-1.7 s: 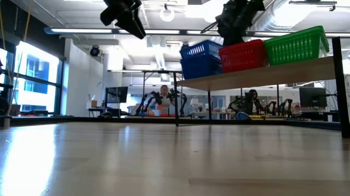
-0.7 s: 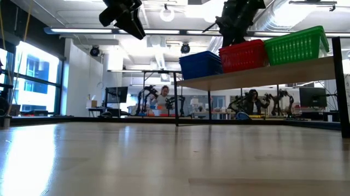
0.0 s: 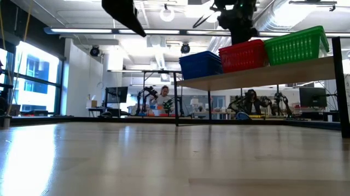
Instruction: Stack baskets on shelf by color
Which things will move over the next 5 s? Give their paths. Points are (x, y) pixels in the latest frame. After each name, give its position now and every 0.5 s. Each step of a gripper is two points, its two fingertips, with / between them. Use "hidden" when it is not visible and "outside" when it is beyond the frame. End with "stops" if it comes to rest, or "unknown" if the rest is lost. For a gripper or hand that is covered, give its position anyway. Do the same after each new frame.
green plastic basket: (297, 46) (297, 46) (297, 46) (301, 36) (299, 39) (299, 39) (299, 39) (299, 40) (299, 41) stops
robot's left gripper: (145, 31)/(144, 29) (145, 32)/(144, 31) (145, 32)/(144, 31) (145, 31)/(144, 31) (145, 31)/(144, 31) (146, 31)/(145, 30) (149, 29)/(148, 28) (148, 29)/(148, 28) (148, 29)/(147, 29) (145, 20)/(144, 17) (120, 7)/(119, 1)
robot's right gripper: (232, 51)/(235, 53) (252, 42)/(256, 42) (277, 47)/(283, 47) (291, 61)/(297, 60) (282, 53)/(288, 53) (273, 21)/(278, 26) (292, 4)/(298, 11) (298, 16)/(305, 21) (297, 22)/(304, 26) outside/(273, 6) outside

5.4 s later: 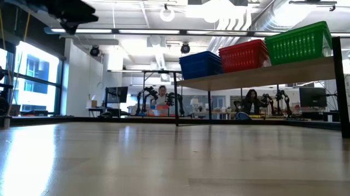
robot's left gripper: (100, 11)/(97, 4) (82, 24)/(78, 17) (89, 50)/(86, 43) stops
robot's right gripper: outside outside outside outside outside/(280, 1) outside outside outside outside stops

